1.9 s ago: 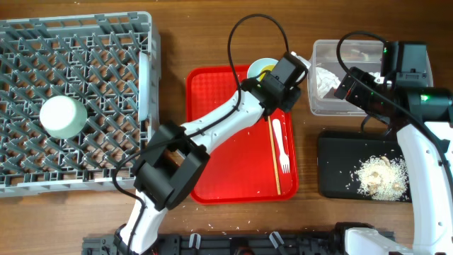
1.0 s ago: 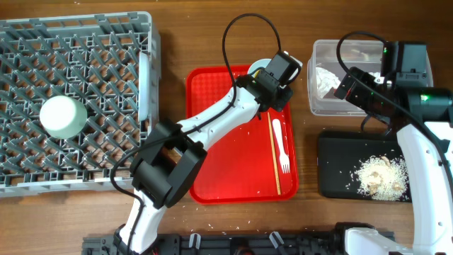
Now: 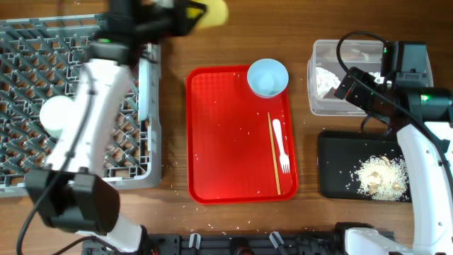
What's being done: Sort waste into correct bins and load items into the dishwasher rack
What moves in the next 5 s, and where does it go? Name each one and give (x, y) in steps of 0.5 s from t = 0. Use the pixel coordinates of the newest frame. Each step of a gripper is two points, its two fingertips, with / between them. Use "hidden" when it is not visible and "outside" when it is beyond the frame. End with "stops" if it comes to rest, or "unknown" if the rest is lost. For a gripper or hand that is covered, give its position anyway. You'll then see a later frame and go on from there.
yellow cup: (210, 12) (120, 23) (109, 45) (105, 55) (98, 63) (96, 67) (97, 69) (97, 69) (88, 70) stops
robot's left gripper: (200, 6)/(200, 6) (104, 16)/(104, 16) (95, 44)/(95, 44) (88, 51)/(88, 51) (75, 72)/(74, 63) (105, 38)/(105, 38) (98, 40)/(98, 40) (99, 52)/(99, 52) (81, 61)/(81, 61) (75, 45)/(75, 45) (128, 72)/(138, 65)

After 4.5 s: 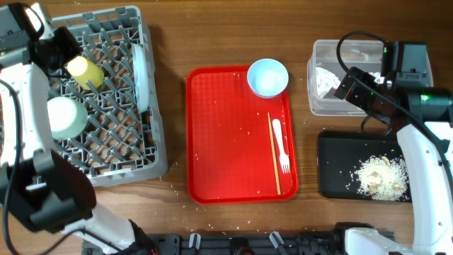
light blue bowl: (268, 78) (268, 78) (268, 78) (268, 78) (267, 82) (265, 81) (168, 46) (45, 58) (33, 64) (25, 72) (24, 80)
robot's left gripper: (75, 45)/(75, 45) (128, 72)/(138, 65) (243, 63)/(266, 71) (279, 83)/(295, 99) (275, 94)/(284, 103) (280, 92)/(280, 92) (168, 33)/(168, 33) (33, 39)/(33, 39) (31, 43)/(31, 43) (19, 69)/(14, 58) (6, 83)/(6, 83)

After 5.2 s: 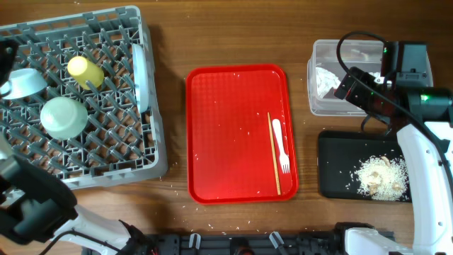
wooden chopstick: (274, 154) (274, 154) (274, 154) (274, 154) (274, 154) (274, 154) (274, 154) (247, 142) (179, 112) (111, 82) (112, 82)
robot's left gripper: (16, 42)/(16, 42) (15, 82)/(15, 82) (8, 62)/(8, 62) (19, 82)/(19, 82) (152, 85)/(160, 74) (269, 135)/(281, 135) (272, 148)/(283, 147) (272, 152)/(273, 152) (246, 123)/(246, 123) (100, 68)/(100, 68) (107, 72)/(110, 72)

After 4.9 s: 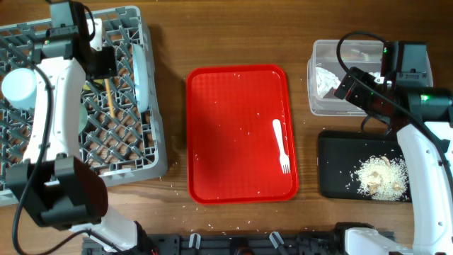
wooden chopstick: (106, 81) (128, 85) stops
white plastic fork: (281, 146) (281, 146) (281, 146) (281, 146) (281, 146) (282, 147) (286, 152) hidden hidden (262, 132) hidden
robot's left gripper: (104, 68)/(106, 68) (108, 68)/(119, 65) (250, 120)/(267, 118) (279, 146)/(294, 144) (279, 150)/(284, 150) (275, 150)/(279, 150) (281, 164)/(294, 164) (290, 170)/(301, 170) (294, 161)/(294, 161) (237, 123)/(237, 123) (104, 61)/(104, 61)

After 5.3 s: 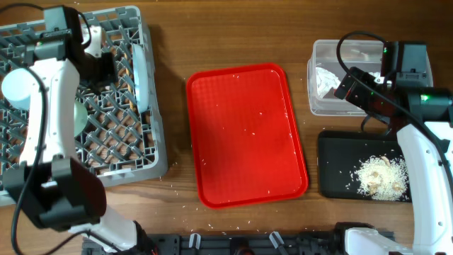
robot's left gripper: (110, 76)/(110, 76) (104, 88)/(132, 84) (82, 132)/(125, 118) (85, 219)/(128, 204) (102, 176)/(141, 167) (116, 137)/(151, 135) (112, 137)/(145, 131) stops
robot's right gripper: (344, 85)/(379, 105) (344, 85)/(379, 105) (344, 85)/(379, 105) (344, 85)/(379, 105) (344, 85)/(379, 105) (344, 85)/(379, 105) (344, 85)/(379, 105) (344, 85)/(379, 105) (364, 88)/(400, 108) (329, 126)/(358, 128) (326, 129)/(361, 129)

